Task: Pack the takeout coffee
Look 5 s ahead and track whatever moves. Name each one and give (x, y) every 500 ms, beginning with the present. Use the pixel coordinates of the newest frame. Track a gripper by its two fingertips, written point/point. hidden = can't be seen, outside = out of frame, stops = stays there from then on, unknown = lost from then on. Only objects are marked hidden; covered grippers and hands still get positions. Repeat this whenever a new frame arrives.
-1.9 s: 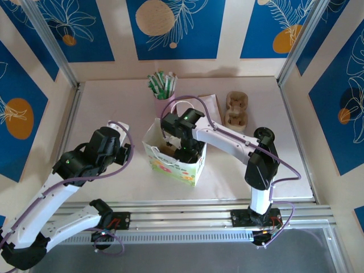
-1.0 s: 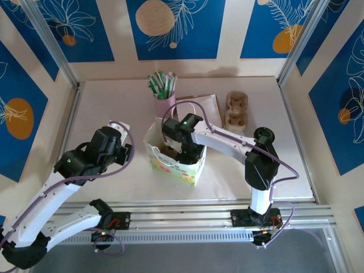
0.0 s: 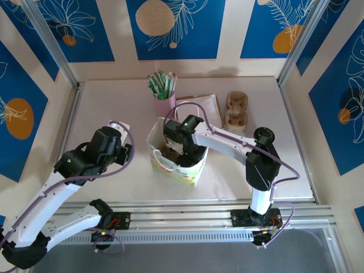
robot's left gripper: (116, 140)/(129, 146) (116, 140)/(129, 146) (117, 140)/(130, 146) (117, 140)/(130, 145) (117, 139)/(130, 144) (117, 139)/(130, 144) (117, 138)/(131, 144) (117, 138)/(131, 144) (117, 138)/(131, 144) (117, 136)/(132, 142) (118, 135)/(137, 143)
robot's right gripper: (188, 173)/(198, 160) (185, 172)/(197, 158) (184, 171)/(196, 155) (182, 168)/(195, 151) (181, 161)/(194, 143) (181, 161)/(194, 142) (180, 160)/(194, 141) (179, 156)/(193, 137) (180, 142)/(198, 123) (232, 119)/(257, 117) (250, 127)/(273, 134)

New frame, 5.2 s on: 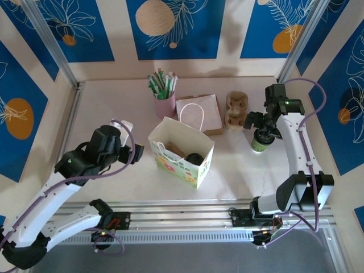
green coffee cup with black lid: (262, 140) (262, 140) (262, 140) (262, 140) (261, 140) (257, 139) (252, 139) (248, 141) (245, 142) stops
robot's right gripper: (250, 127)/(273, 134) (253, 132)/(274, 140) (253, 135)/(274, 140) (253, 136)/(274, 141) (254, 136)/(274, 142) (252, 135)/(271, 140) (240, 138)/(259, 141) (236, 140)/(257, 140) (238, 136)/(256, 135) (237, 136)/(255, 137) (237, 141)/(256, 141)

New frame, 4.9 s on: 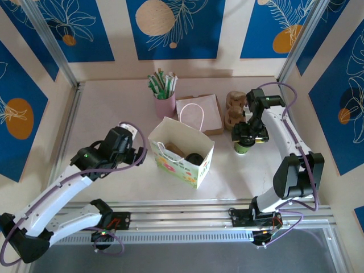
green coffee cup with black lid: (245, 142) (245, 142) (245, 142) (244, 142) (244, 142) (242, 142) (239, 143) (235, 143) (230, 143) (228, 137) (228, 126)
robot's right gripper: (237, 141)/(256, 141) (239, 140)/(256, 140) (239, 139)/(255, 138) (239, 138)/(257, 137) (238, 138)/(254, 137) (235, 139)/(251, 138) (235, 140)/(249, 139) (230, 144)/(244, 142) (226, 141)/(240, 138) (225, 137)/(239, 133) (224, 129)/(239, 124)

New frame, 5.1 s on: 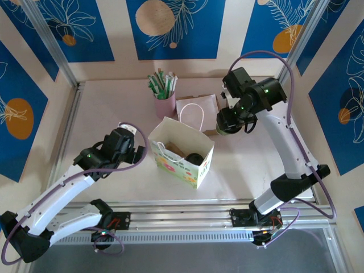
green coffee cup with black lid: (228, 124) (224, 110) (209, 109) (191, 118) (175, 130) (175, 134) (176, 137) (176, 140) (176, 142) (175, 145) (175, 147)
robot's right gripper: (224, 125)/(240, 120) (224, 113)/(240, 108) (211, 114)/(227, 107) (191, 125)/(205, 116) (177, 135)/(190, 125) (173, 139)/(185, 130) (172, 143)/(184, 133) (173, 144)/(185, 135) (174, 147)/(186, 138) (171, 150)/(183, 141) (171, 151)/(183, 141)

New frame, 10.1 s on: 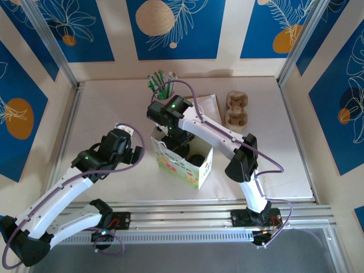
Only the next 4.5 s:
floral paper bag: (182, 155) (181, 154) (181, 153) (179, 152) (178, 151) (177, 151) (176, 151) (174, 152) (178, 155) (181, 158)
green coffee cup with black lid: (195, 162) (195, 162) (194, 161) (193, 160) (192, 159) (191, 159) (190, 159) (188, 159) (190, 162) (193, 164)
robot's right gripper: (175, 153)/(186, 143) (175, 152)/(186, 142) (173, 150)/(184, 141) (171, 149)/(182, 140) (169, 149)/(180, 139) (169, 149)/(180, 140) (169, 150)/(179, 141) (167, 153)/(178, 143) (172, 158)/(182, 148) (174, 160)/(184, 150)

